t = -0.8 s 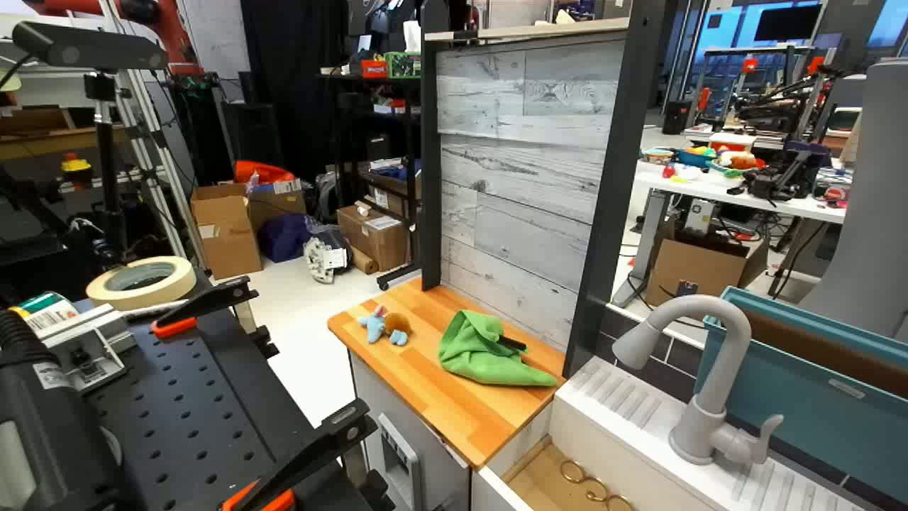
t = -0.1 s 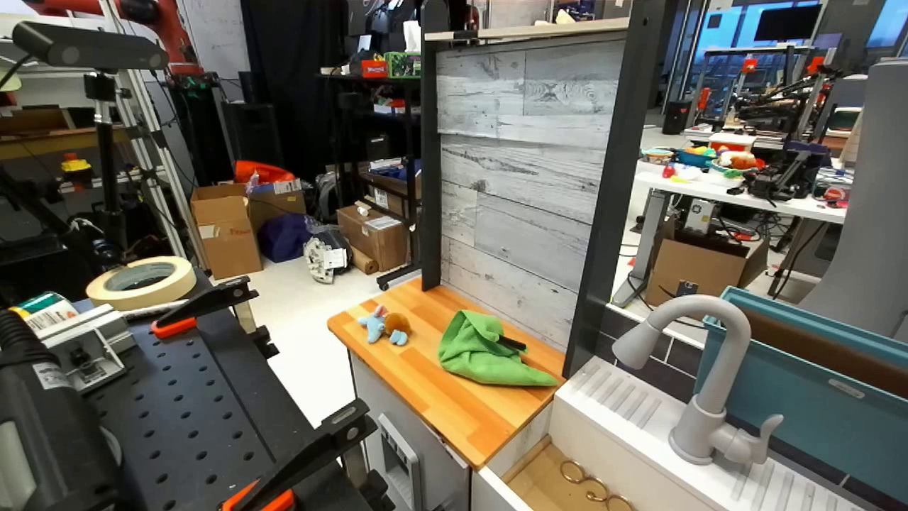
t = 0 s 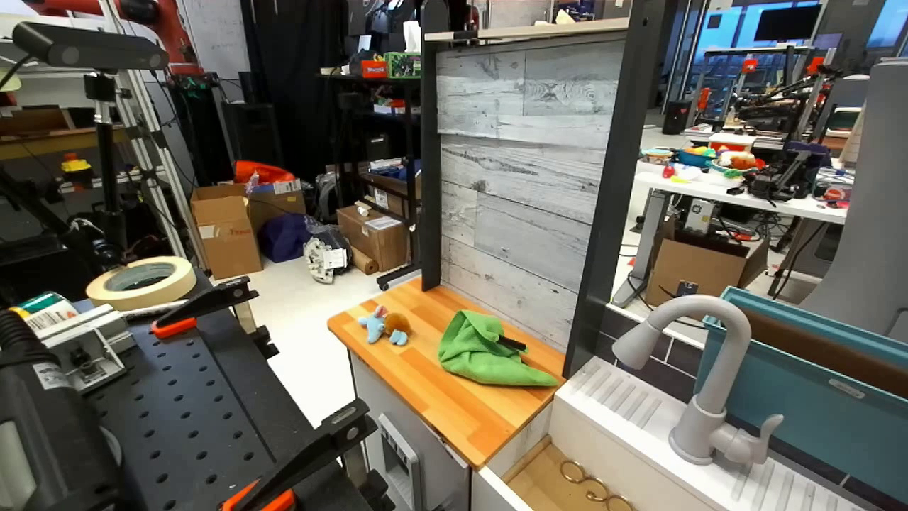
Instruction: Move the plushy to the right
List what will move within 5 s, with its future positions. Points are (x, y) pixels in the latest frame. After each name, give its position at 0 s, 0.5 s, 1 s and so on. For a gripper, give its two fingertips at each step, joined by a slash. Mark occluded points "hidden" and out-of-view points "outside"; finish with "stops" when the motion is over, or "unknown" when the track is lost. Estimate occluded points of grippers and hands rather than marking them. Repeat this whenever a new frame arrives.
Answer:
blue and brown plush toy: (384, 326) (384, 326) (384, 326) (384, 326) (384, 326) (384, 326) (384, 326) (386, 322) (403, 304) (431, 297) (451, 344)
gripper: (292, 17)/(270, 26) (346, 154)/(326, 153) (371, 271)/(355, 261) (393, 308)/(378, 293) (397, 310)/(390, 289) (390, 319)/(385, 296) (391, 331)/(387, 307) (395, 329)/(393, 318) (406, 307)/(406, 304) (443, 299)/(443, 296) (463, 356)/(464, 352)

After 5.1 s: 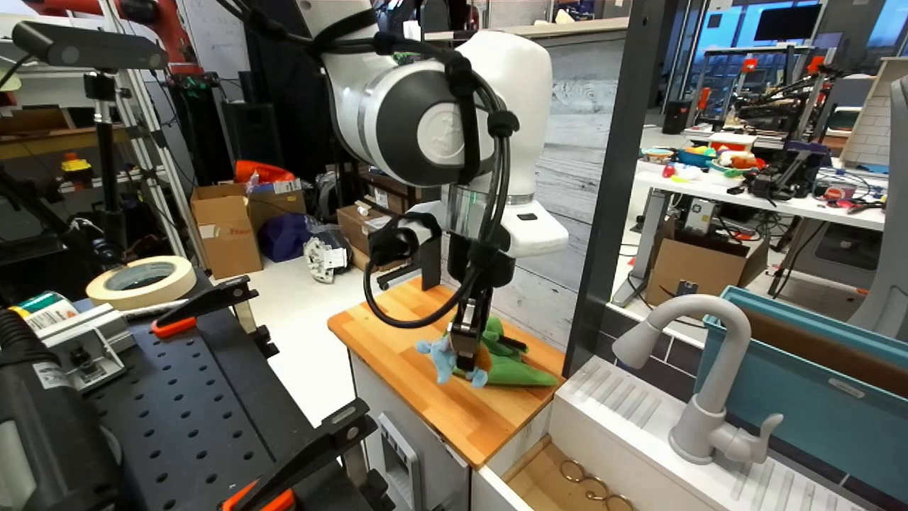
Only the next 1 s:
blue and brown plush toy: (454, 359) (461, 384) (477, 396)
gripper: (466, 368)/(467, 363) (466, 392)/(468, 387) (484, 406)/(486, 401)

